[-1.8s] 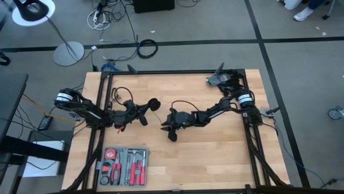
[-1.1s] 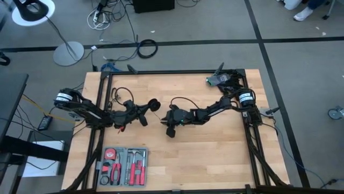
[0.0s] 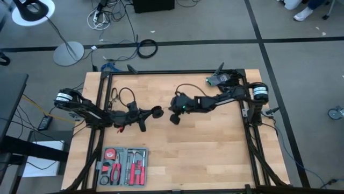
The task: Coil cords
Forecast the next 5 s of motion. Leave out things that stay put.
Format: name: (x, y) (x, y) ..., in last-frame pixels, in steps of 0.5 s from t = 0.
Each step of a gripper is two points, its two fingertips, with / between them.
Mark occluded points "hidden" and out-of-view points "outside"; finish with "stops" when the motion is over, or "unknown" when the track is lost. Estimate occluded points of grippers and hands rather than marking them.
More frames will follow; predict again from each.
round black cord reel: (157, 112) (159, 109) (160, 106) (162, 103) (158, 103) (154, 103) (154, 103) (155, 103) (155, 104) (155, 105) (154, 108)
robot's left gripper: (153, 111)/(153, 111) (157, 111)/(157, 111) (159, 107)/(159, 107) (158, 103)/(158, 103) (153, 102)/(153, 102) (150, 103)/(150, 103) (150, 104)/(150, 104) (150, 104)/(150, 104) (150, 103)/(150, 103) (151, 104)/(151, 104) (151, 110)/(151, 110)
robot's right gripper: (169, 109)/(169, 109) (164, 104)/(164, 104) (158, 109)/(158, 109) (159, 115)/(159, 114) (166, 120)/(167, 120) (157, 118)/(158, 117) (150, 115)/(152, 110) (147, 117)/(148, 112) (149, 116)/(149, 115) (158, 111)/(158, 111) (164, 107)/(164, 107)

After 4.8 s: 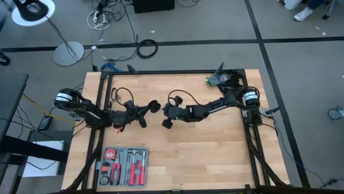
round black cord reel: (154, 106) (154, 110) (154, 111) (154, 112) (154, 113) (154, 116) (157, 118) (169, 118) (183, 127) stops
robot's left gripper: (150, 107)/(150, 107) (152, 113)/(152, 113) (152, 113)/(152, 113) (152, 114)/(152, 114) (152, 115)/(152, 115) (152, 117)/(152, 117) (154, 118)/(154, 118) (159, 112)/(160, 113) (153, 110)/(155, 113) (151, 109)/(153, 112) (148, 108)/(149, 111)
robot's right gripper: (164, 108)/(164, 108) (164, 105)/(164, 105) (162, 105)/(163, 103) (162, 104)/(163, 102) (169, 106)/(170, 104) (169, 113)/(170, 110) (169, 114)/(169, 112) (169, 114)/(169, 112) (170, 113)/(170, 111) (185, 106)/(186, 104) (194, 110)/(195, 108)

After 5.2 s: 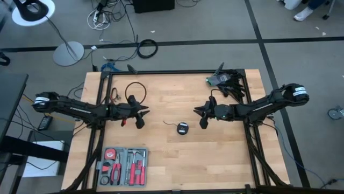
robot's left gripper: (149, 108)/(150, 111) (149, 107)/(150, 111) (149, 110)/(150, 113) (154, 112)/(155, 115) (156, 110)/(157, 113) (158, 109)/(159, 112) (159, 107)/(160, 110) (160, 110)/(161, 116) (159, 107)/(162, 119) stops
robot's right gripper: (194, 110)/(195, 108) (195, 111)/(195, 109) (198, 114)/(199, 112) (201, 115)/(202, 113) (202, 116)/(202, 114) (200, 118)/(201, 117) (199, 119)/(200, 118) (199, 119)/(200, 117) (198, 119)/(199, 118) (194, 120)/(195, 119) (193, 120)/(194, 118)

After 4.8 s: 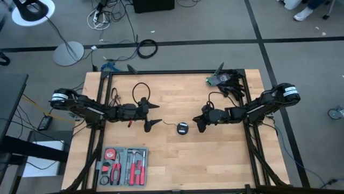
round black cord reel: (183, 128) (183, 128) (183, 128) (183, 128) (181, 126) (181, 123) (180, 120) stops
robot's left gripper: (159, 107)/(162, 119) (159, 106)/(162, 118) (159, 105)/(162, 117) (159, 105)/(162, 117) (159, 105)/(162, 117) (159, 105)/(162, 117) (158, 104)/(162, 117) (159, 105)/(162, 117) (159, 108)/(162, 120) (163, 102)/(166, 114) (173, 99)/(174, 108)
robot's right gripper: (193, 120)/(194, 119) (192, 122)/(193, 121) (190, 125)/(190, 125) (188, 132)/(188, 132) (185, 139)/(185, 139) (189, 124)/(189, 124) (188, 129)/(188, 129) (189, 134)/(189, 134) (187, 134)/(187, 134) (186, 133)/(186, 133) (186, 131)/(186, 131)

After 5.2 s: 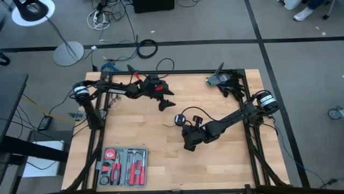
robot's left gripper: (174, 95)/(175, 105) (175, 101)/(177, 113) (177, 108)/(178, 119) (177, 106)/(179, 117) (173, 106)/(176, 117) (165, 98)/(170, 110) (163, 100)/(167, 112) (170, 103)/(172, 115) (174, 106)/(176, 117) stops
robot's right gripper: (186, 131)/(186, 131) (189, 135)/(189, 135) (185, 135)/(185, 135) (185, 135)/(185, 135) (185, 135)/(185, 135) (186, 135)/(186, 135) (186, 136)/(186, 136) (180, 137)/(180, 137) (179, 136)/(179, 136) (173, 132)/(173, 131) (165, 129)/(165, 129)

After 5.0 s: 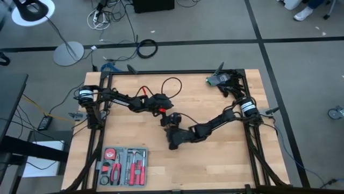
robot's right gripper: (165, 129)/(165, 129) (167, 123)/(167, 123) (183, 136)/(183, 136) (190, 126)/(190, 126) (189, 127)/(189, 127) (187, 112)/(188, 110) (182, 109)/(183, 104) (186, 110)/(186, 110) (194, 122)/(194, 122) (206, 135)/(206, 135) (229, 143)/(229, 143)

